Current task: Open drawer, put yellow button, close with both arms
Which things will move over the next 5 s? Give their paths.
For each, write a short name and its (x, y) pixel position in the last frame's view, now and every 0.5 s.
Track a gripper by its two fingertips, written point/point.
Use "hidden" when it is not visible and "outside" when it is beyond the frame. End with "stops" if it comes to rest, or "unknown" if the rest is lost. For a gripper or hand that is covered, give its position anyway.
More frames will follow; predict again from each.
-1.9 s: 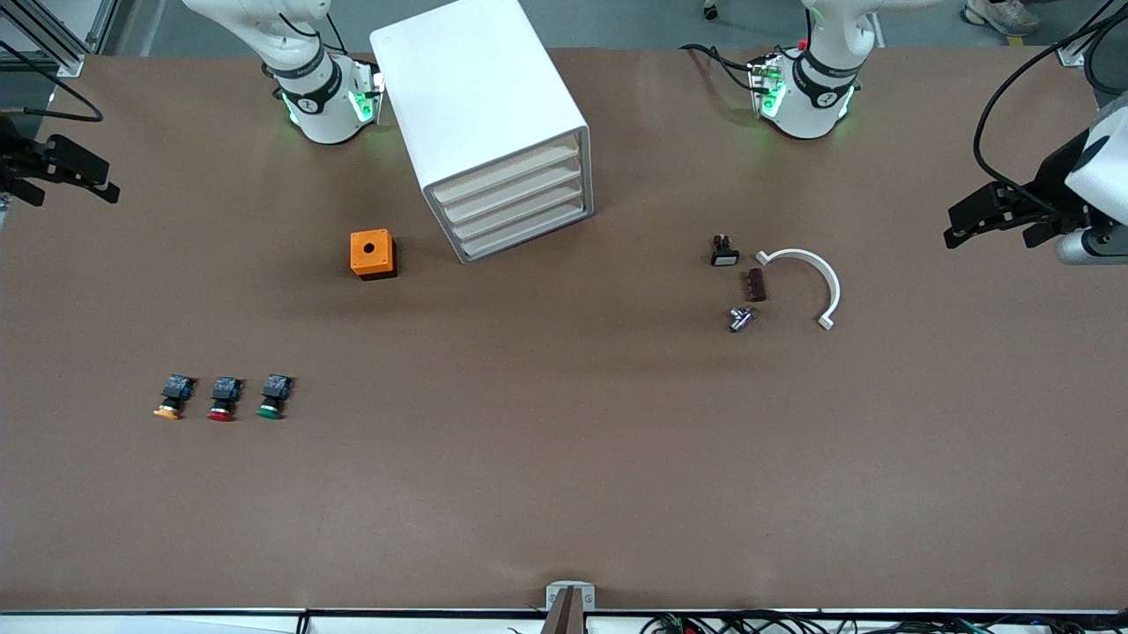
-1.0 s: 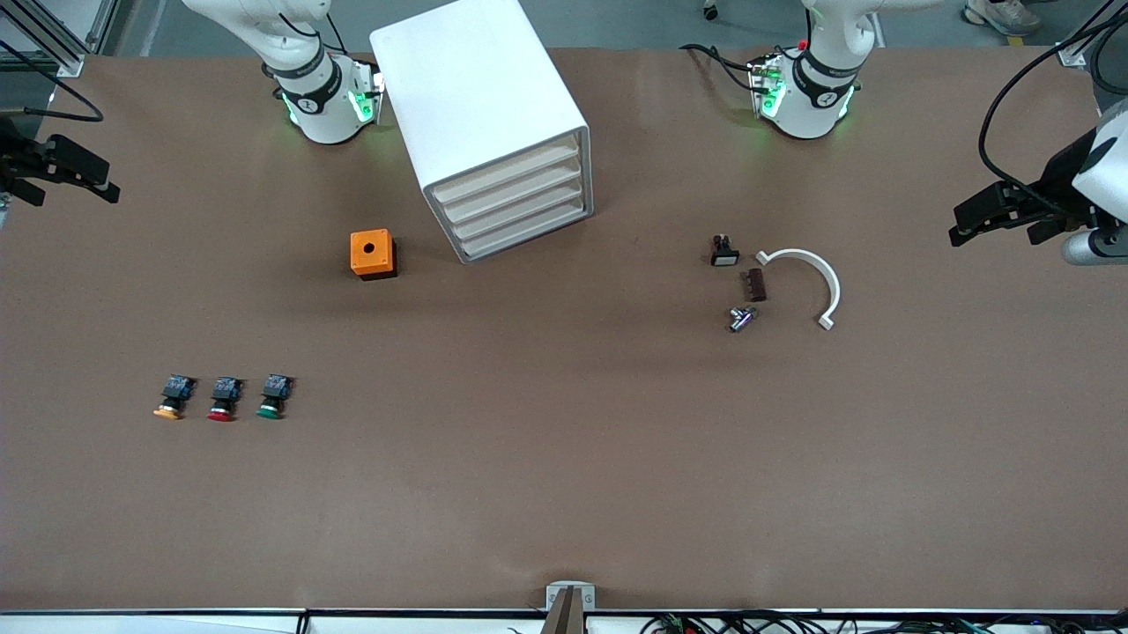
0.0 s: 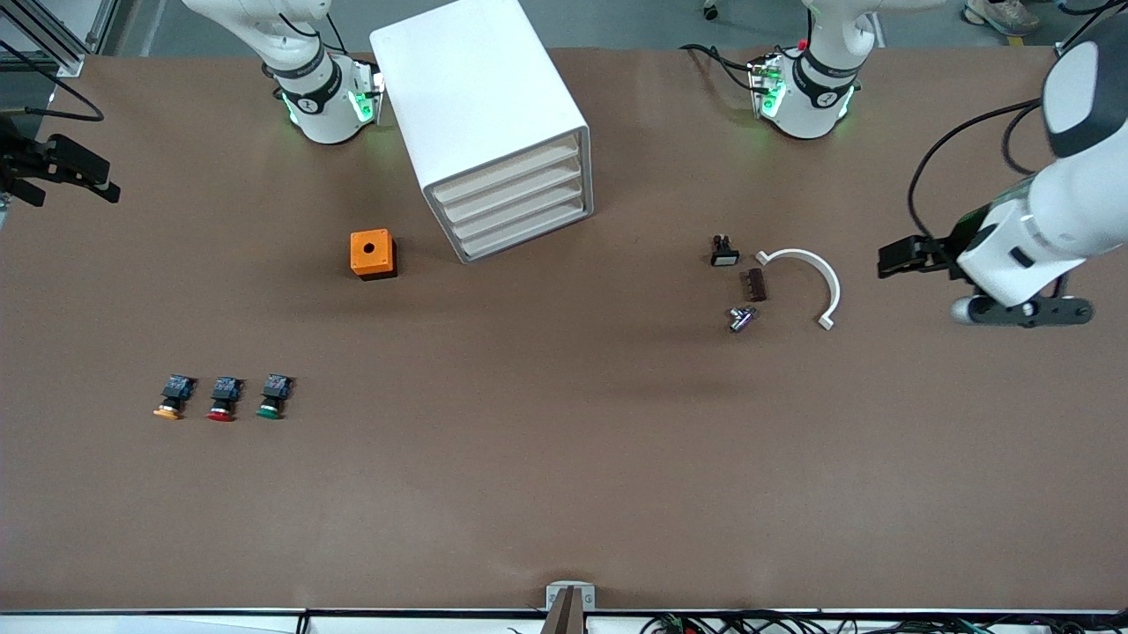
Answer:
robot's left gripper: (883, 272)/(948, 273) (800, 291)/(859, 277) (730, 300)/(773, 264) (667, 301)/(697, 250) (620, 264)/(640, 215) (603, 228)/(619, 185) (585, 222)/(594, 187) (580, 216)/(583, 192) (564, 211)/(565, 188) (546, 193)/(546, 171) (535, 170)/(534, 149)

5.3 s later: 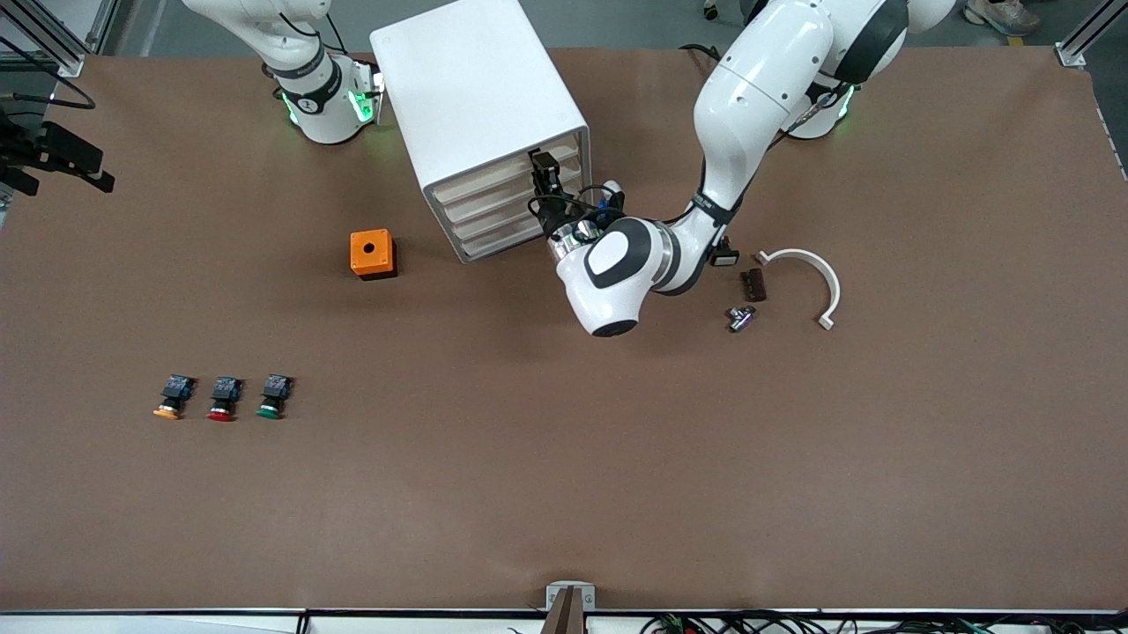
white top drawer: (479, 107) (482, 114) (485, 120) (488, 127) (504, 160) (520, 193) (524, 202) stops
robot's left gripper: (531, 160)/(530, 146) (531, 156)/(530, 147) (532, 154)/(531, 150) (540, 170)/(540, 166) (561, 208)/(561, 204) (574, 234)/(574, 229) (580, 248)/(579, 233) (582, 265)/(587, 228) (575, 273)/(595, 227) (586, 280)/(617, 231) (609, 312)/(646, 268)
robot's right gripper: (39, 189)/(109, 186) (34, 202)/(104, 199) (40, 222)/(109, 220) (48, 235)/(116, 230) (56, 266)/(117, 265) (40, 277)/(100, 278) (65, 323)/(120, 332) (99, 353)/(147, 366) (110, 377)/(157, 386) (135, 386)/(177, 394) (151, 386)/(192, 392)

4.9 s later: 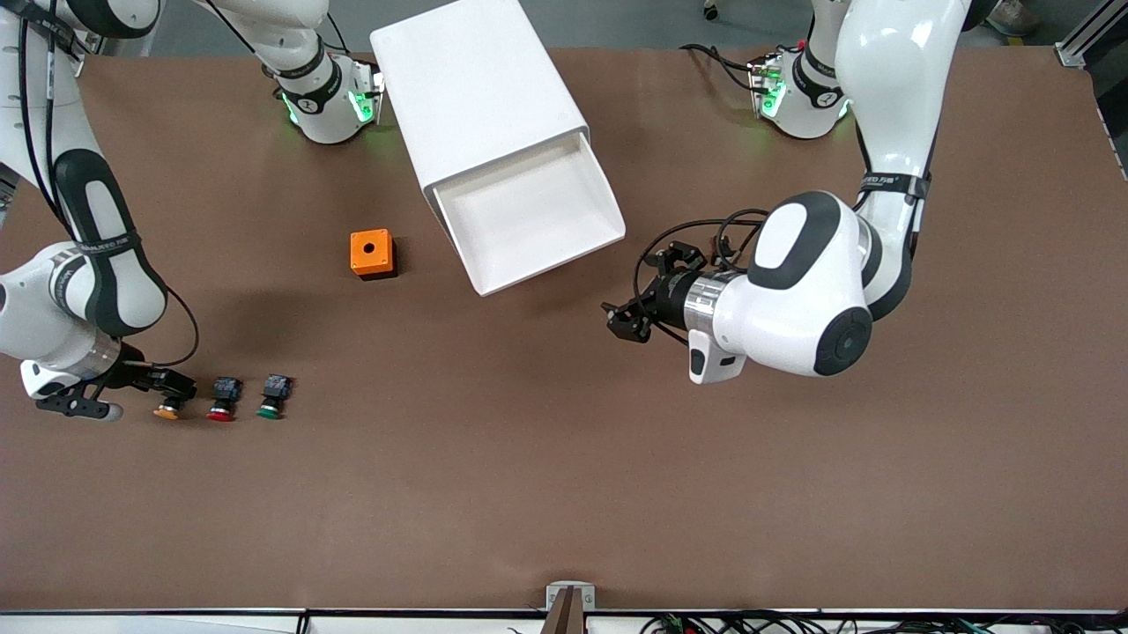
yellow push button: (175, 396) (175, 396) (173, 396) (165, 393) (150, 386) (182, 357) (284, 302) (396, 245) (466, 217) (509, 220) (535, 222)
robot's left gripper: (605, 305)/(640, 259) (626, 331)/(666, 292) (625, 343)/(669, 311) (627, 355)/(674, 326) (634, 361)/(681, 331) (644, 368)/(692, 339) (641, 365)/(690, 337) (641, 365)/(690, 337) (639, 364)/(688, 336) (621, 353)/(670, 327) (594, 334)/(644, 311)
robot's right gripper: (146, 387)/(188, 393) (153, 385)/(194, 391) (158, 384)/(195, 390) (170, 388)/(187, 391) (151, 373)/(169, 378) (181, 339)/(198, 350) (300, 280)/(313, 297) (414, 226)/(426, 245) (489, 197)/(501, 214) (530, 204)/(542, 222) (543, 206)/(554, 224)

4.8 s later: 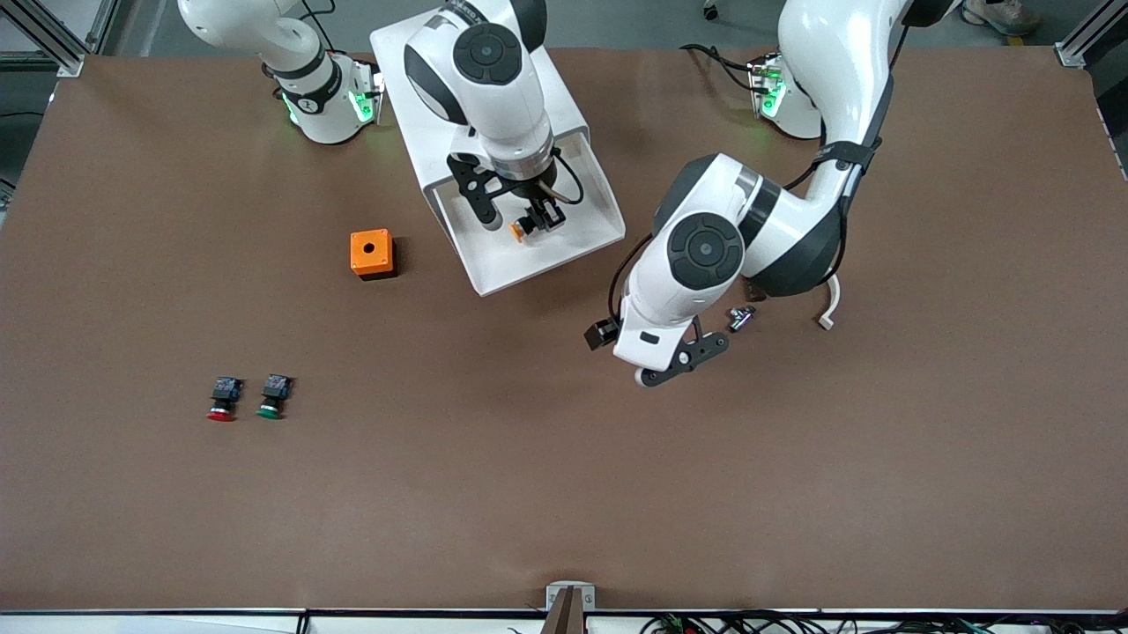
white top drawer: (524, 202) (524, 202) (524, 202) (524, 202) (524, 202) (522, 200) (516, 192) (511, 183) (505, 173) (500, 159) (493, 143)
yellow push button: (534, 222) (536, 222) (538, 222) (539, 222) (539, 222) (538, 220) (531, 212) (525, 204) (519, 195) (512, 182) (507, 168)
robot's left gripper: (601, 339)/(651, 315) (588, 329)/(638, 306) (580, 321)/(630, 300) (567, 312)/(616, 292) (567, 312)/(616, 292) (558, 304)/(607, 285) (544, 290)/(594, 274) (533, 280)/(583, 265) (506, 253)/(555, 239) (498, 242)/(547, 229) (489, 229)/(539, 218)
robot's right gripper: (540, 207)/(551, 225) (545, 207)/(555, 225) (542, 202)/(557, 229) (527, 187)/(559, 227) (450, 195)/(502, 222) (321, 239)/(382, 254) (151, 282)/(215, 286) (38, 277)/(103, 279) (25, 276)/(93, 278) (12, 272)/(81, 275) (9, 268)/(79, 270)

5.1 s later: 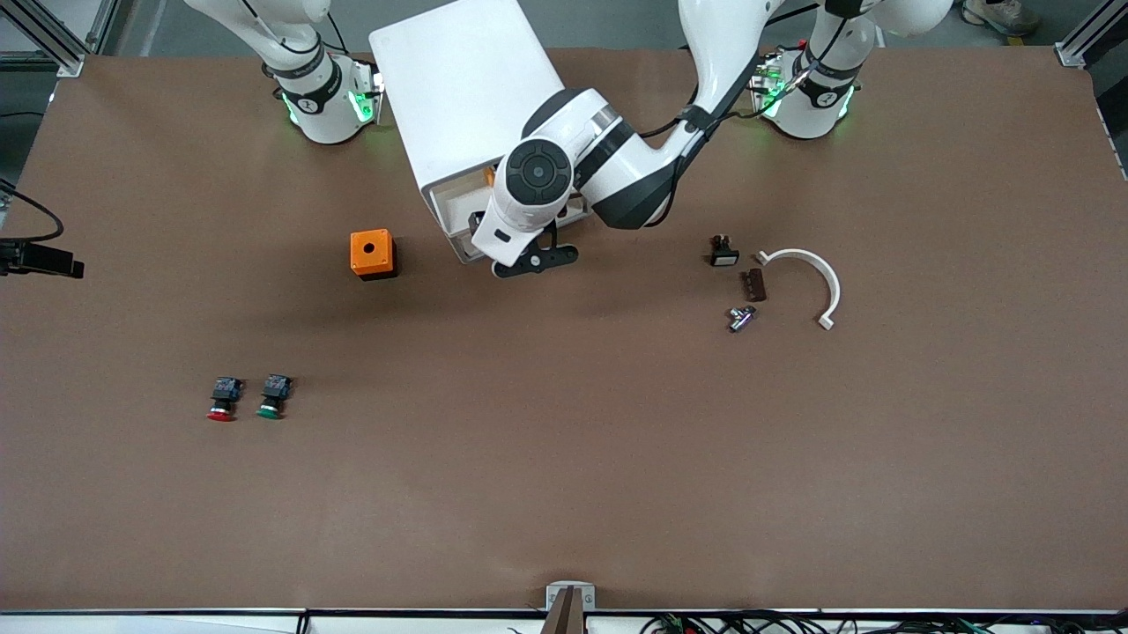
white top drawer: (492, 141) (486, 127) (479, 114) stops
robot's left gripper: (489, 228)/(538, 217) (479, 211)/(529, 203) (473, 201)/(522, 193) (470, 197)/(519, 189) (471, 198)/(519, 190) (477, 218)/(527, 207) (509, 263)/(558, 245) (553, 307)/(601, 284) (618, 348)/(663, 319) (755, 337)/(809, 319) (871, 278)/(929, 272)
robot's right gripper: (8, 267)/(78, 270) outside/(54, 265) outside/(61, 267) outside/(9, 245) outside outside outside/(3, 184) outside/(47, 178) outside/(56, 167) outside/(52, 175) outside/(55, 182)

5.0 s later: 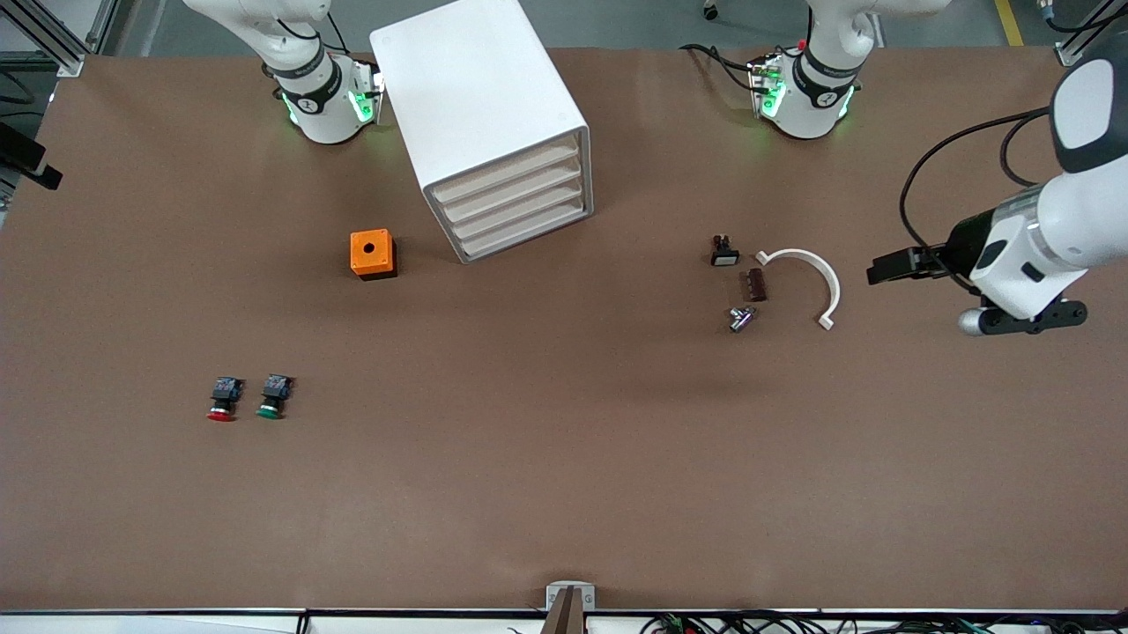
robot's left gripper: (873, 277)/(931, 272) (921, 272)/(979, 265) (913, 260)/(974, 255) (921, 250)/(985, 245) (938, 245)/(1004, 241) (938, 242)/(1004, 238) (949, 239)/(1017, 234) (946, 235)/(1013, 231) (940, 243)/(1007, 238) stops

